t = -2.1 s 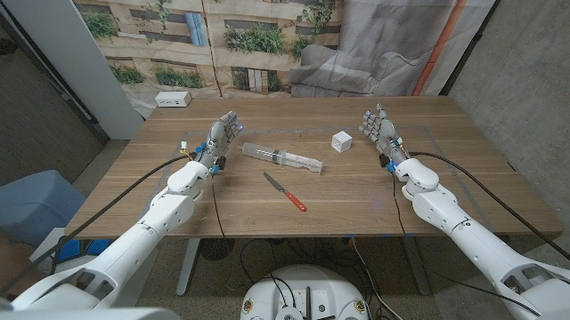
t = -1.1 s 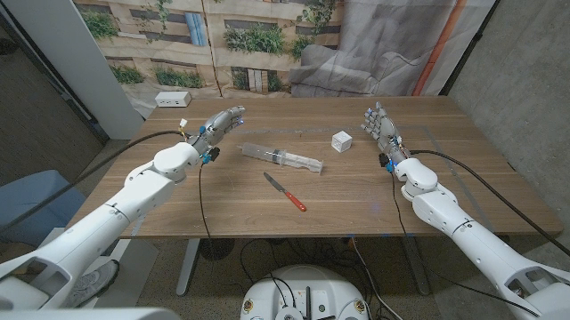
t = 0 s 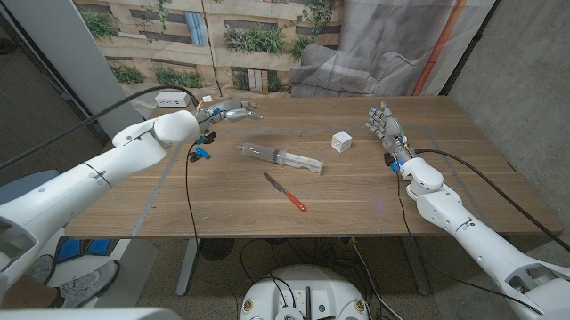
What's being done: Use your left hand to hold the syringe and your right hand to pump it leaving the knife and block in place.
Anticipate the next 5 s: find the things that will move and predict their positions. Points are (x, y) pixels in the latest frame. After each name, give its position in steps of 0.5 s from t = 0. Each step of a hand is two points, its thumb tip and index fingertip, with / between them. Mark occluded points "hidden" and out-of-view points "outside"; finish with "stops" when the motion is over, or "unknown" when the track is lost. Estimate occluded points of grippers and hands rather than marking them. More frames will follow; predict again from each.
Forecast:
left robot hand: (261, 117)/(257, 106) (259, 127)/(262, 114) (259, 138)/(265, 123) (256, 143)/(267, 129) (256, 151)/(269, 134) (256, 158)/(271, 140) (258, 163)/(273, 144) (261, 166)/(274, 148) (264, 165)/(275, 151) stops

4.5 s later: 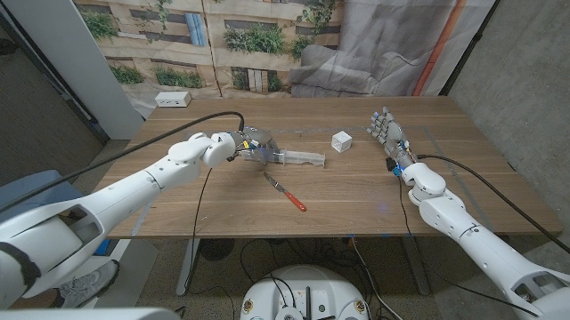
large clear plastic syringe: (283, 156) (283, 158) (282, 159) (283, 152) (287, 145) (293, 137) (298, 130) (305, 123) (313, 120) (317, 118) (320, 117)
left robot hand: (265, 164)/(277, 151) (263, 165)/(275, 153) (261, 166)/(273, 154) (260, 160)/(272, 147) (265, 154)/(274, 140) (272, 148)/(279, 134) (278, 142)/(284, 127) (285, 138)/(289, 122) (292, 137)/(295, 120) (297, 137)/(300, 119) (299, 136)/(302, 119)
right robot hand: (385, 108)/(375, 114) (384, 107)/(374, 113) (383, 105)/(373, 111) (384, 102)/(375, 108) (387, 97)/(379, 101) (387, 97)/(382, 98) (387, 98)/(385, 95) (386, 99)/(388, 93) (385, 101)/(390, 91) (383, 101)/(390, 89) (380, 101)/(386, 87)

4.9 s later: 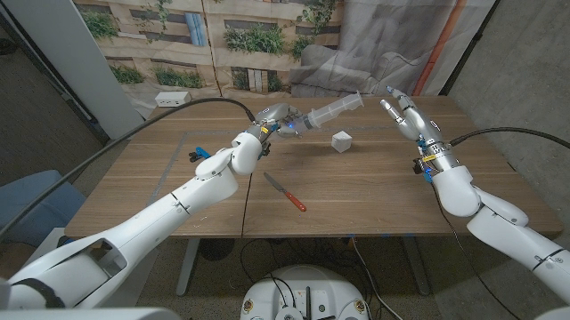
right robot hand: (381, 100)/(387, 87) (374, 102)/(380, 85) (366, 105)/(372, 88) (360, 108)/(365, 90) (357, 109)/(361, 91) (354, 111)/(359, 91) (351, 112)/(356, 91) (348, 113)/(352, 91) (344, 113)/(349, 93) (341, 114)/(345, 94) (338, 115)/(342, 96)

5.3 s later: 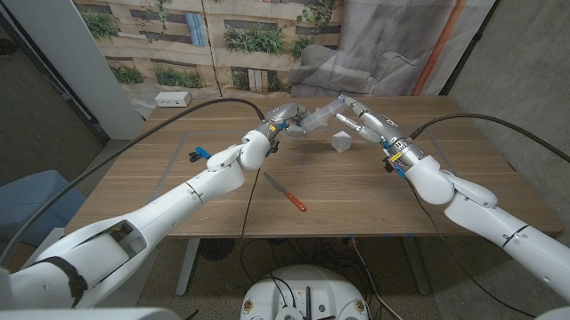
large clear plastic syringe: (314, 120) (313, 121) (311, 123) (309, 125) (308, 125) (307, 125) (307, 125) (304, 125) (300, 125) (291, 126) (282, 129)
left robot hand: (307, 135)/(310, 116) (307, 135)/(310, 116) (309, 136)/(311, 116) (310, 137)/(312, 117) (310, 137)/(313, 117) (310, 137)/(312, 117) (308, 137)/(311, 117) (304, 137)/(307, 117) (299, 138)/(303, 117) (291, 139)/(294, 118) (282, 141)/(287, 121)
right robot hand: (337, 116)/(339, 97) (331, 118)/(333, 100) (327, 121)/(328, 104) (325, 123)/(325, 107) (323, 124)/(322, 109) (323, 123)/(322, 109) (325, 121)/(325, 106) (330, 116)/(330, 102) (335, 110)/(336, 97) (346, 104)/(348, 92) (362, 99)/(362, 85)

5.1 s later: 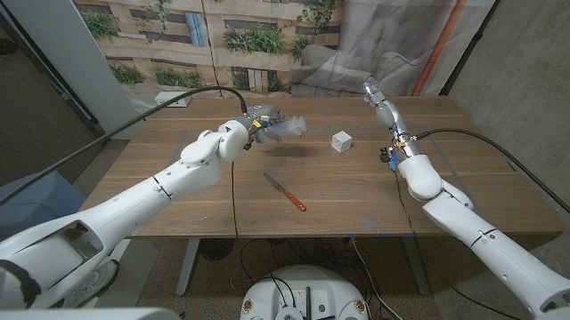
large clear plastic syringe: (281, 130) (276, 135) (271, 141) (267, 148) (264, 155) stops
left robot hand: (281, 141)/(285, 122) (275, 146)/(282, 128) (269, 151)/(278, 134) (265, 158)/(274, 140) (261, 165)/(271, 148) (259, 167)/(269, 150) (260, 167)/(268, 150) (261, 167)/(268, 149) (263, 169)/(269, 148) (266, 169)/(271, 148) (270, 168)/(273, 147)
right robot hand: (365, 98)/(365, 84) (380, 91)/(375, 87) (393, 86)/(383, 91) (395, 89)/(384, 96) (391, 94)/(381, 101) (388, 97)/(378, 105) (388, 100)/(378, 108) stops

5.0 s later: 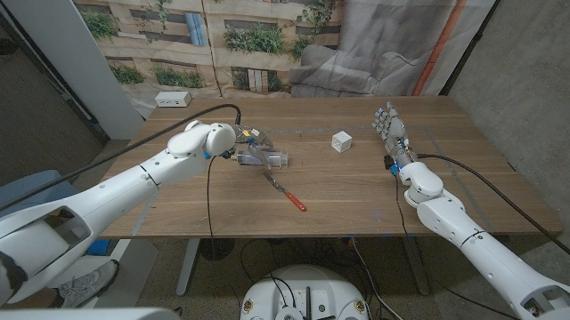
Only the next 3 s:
left robot hand: (270, 168)/(273, 147) (271, 158)/(270, 138) (272, 147)/(267, 129) (273, 137)/(265, 120) (266, 127)/(256, 114) (258, 120)/(247, 111) (253, 116)/(241, 109)

